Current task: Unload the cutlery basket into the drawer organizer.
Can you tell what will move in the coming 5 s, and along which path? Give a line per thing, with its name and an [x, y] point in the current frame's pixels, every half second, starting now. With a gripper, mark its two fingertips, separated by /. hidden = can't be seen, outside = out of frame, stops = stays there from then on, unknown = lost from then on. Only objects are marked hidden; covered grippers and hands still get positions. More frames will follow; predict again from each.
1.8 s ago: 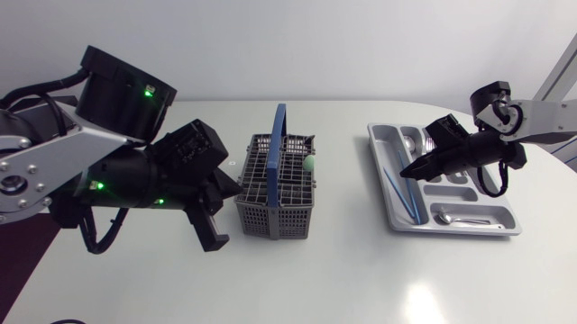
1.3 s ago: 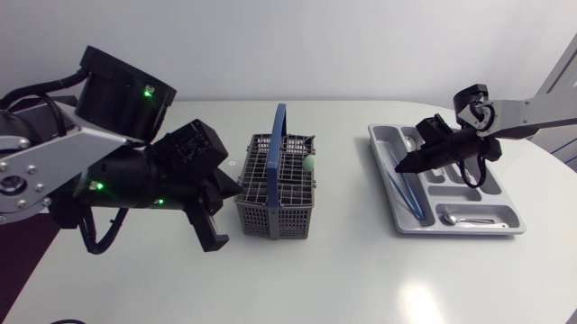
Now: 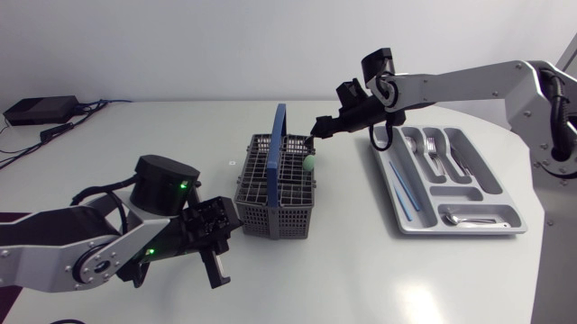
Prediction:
gray cutlery basket with blue handle: [276, 184] [267, 187] [259, 191] [260, 193] [277, 191] [290, 190] stops
light green spoon: [307, 172] [288, 183] [270, 195] [265, 202] [279, 202] [289, 202] [289, 202] [289, 202] hidden hidden hidden
small metal spoon: [307, 149] [303, 165] [299, 181] [303, 192] [318, 197] [331, 200] stops
robot's left gripper: [241, 231]/[242, 236] [239, 223]/[241, 228] [208, 206]/[210, 210] [202, 195]/[205, 198] [233, 182]/[235, 185] [202, 169]/[204, 173] [239, 167]/[243, 174] [268, 173]/[275, 185] [287, 184]/[295, 198] [296, 198]/[303, 212] [289, 192]/[296, 206]
robot's right gripper: [310, 135]/[332, 131] [308, 142]/[312, 141] [311, 165]/[312, 165] [310, 193]/[311, 193] [331, 197]/[332, 197] [357, 189]/[366, 183] [362, 199]/[379, 186] [371, 203]/[390, 189] [376, 206]/[394, 193] stops

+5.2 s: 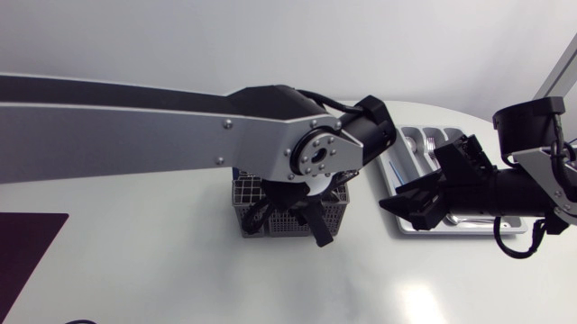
light green spoon: hidden hidden hidden hidden hidden [305, 153] [333, 171] [340, 180] [341, 182] [341, 183] [370, 183]
robot's left gripper: [287, 196]/[294, 209] [285, 195]/[287, 199] [279, 187]/[281, 192] [280, 183]/[282, 188] [274, 148]/[277, 154] [287, 117]/[291, 122] [315, 159]/[319, 162] [321, 164]/[325, 167] [322, 165]/[327, 168] [322, 165]/[327, 168] [288, 99]/[316, 110]
robot's right gripper: [378, 206]/[396, 193] [379, 205]/[397, 192] [378, 205]/[396, 193] [378, 205]/[396, 193] [380, 201]/[399, 188] [379, 199]/[401, 172] [352, 207]/[381, 171] [333, 194]/[355, 169] [333, 186]/[345, 172] [337, 181]/[339, 178] [357, 187]/[359, 184]

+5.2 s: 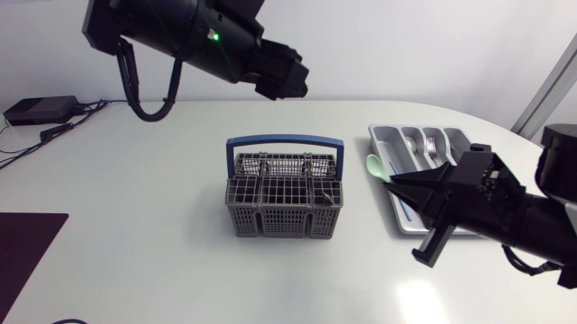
light green spoon: [390, 183] [432, 199] [463, 205] [472, 214] [474, 221] stops
robot's left gripper: [285, 92]/[315, 107] [315, 145]/[333, 178] [332, 179]/[337, 217] [331, 198]/[323, 234] [326, 192]/[315, 225] [326, 188]/[315, 221] [329, 190]/[319, 222] [328, 194]/[320, 221] [324, 198]/[319, 217] [326, 198]/[324, 204] [326, 183]/[325, 189]
robot's right gripper: [383, 185]/[385, 182] [422, 201]/[423, 199] [457, 204]/[458, 201] [466, 217]/[465, 215] [471, 226]/[469, 206] [469, 220]/[471, 187] [441, 241]/[444, 205] [428, 248]/[432, 210] [419, 250]/[424, 210] [418, 251]/[423, 210] [414, 251]/[420, 209]

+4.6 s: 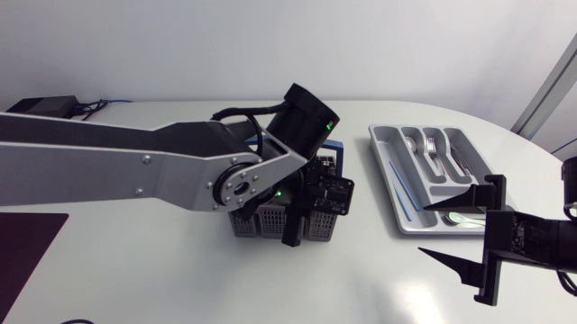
small metal spoon: hidden hidden [333, 169] [344, 164] [352, 162] [353, 162] [353, 158] [353, 157] [379, 167] [411, 179] [443, 192]
robot's left gripper: [325, 197]/[324, 202] [327, 176]/[326, 181] [333, 140]/[333, 146] [331, 136]/[334, 143] [325, 142]/[329, 146] [331, 138]/[335, 141] [330, 141]/[334, 144] [326, 143]/[330, 145] [313, 127]/[335, 138] [236, 55]/[275, 63] [187, 71]/[225, 79]
robot's right gripper: [417, 251]/[422, 210] [414, 250]/[421, 208] [409, 235]/[423, 192] [379, 206]/[404, 169] [353, 183]/[378, 157] [344, 166]/[358, 153] [343, 158]/[349, 153] [346, 156]/[346, 155] [351, 153]/[351, 152] [394, 173]/[394, 172] [434, 195]/[434, 195]

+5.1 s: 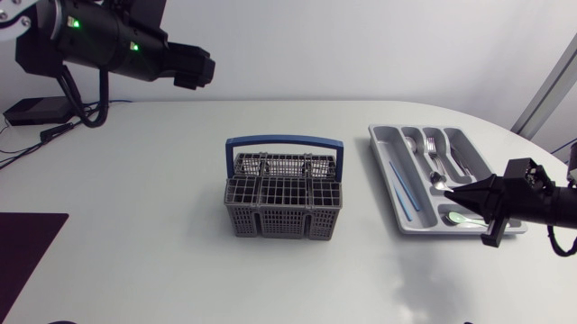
small metal spoon: [451, 191] [461, 206] [469, 219] stops
robot's left gripper: [184, 80]/[221, 89] [177, 112]/[214, 124] [176, 130]/[212, 146] [192, 156]/[223, 180] [194, 181]/[221, 205] [198, 194]/[223, 218] [202, 188]/[227, 212] [198, 182]/[224, 206] [154, 147]/[190, 171] [106, 137]/[153, 159] [76, 144]/[130, 167]
robot's right gripper: [443, 196]/[443, 195] [467, 211]/[467, 210] [461, 222]/[461, 217] [456, 197]/[460, 169] [366, 186]/[378, 156] [342, 198]/[355, 172] [337, 192]/[351, 167] [340, 193]/[356, 165] [387, 176]/[414, 143] [447, 165]/[491, 140] [482, 168]/[539, 150]

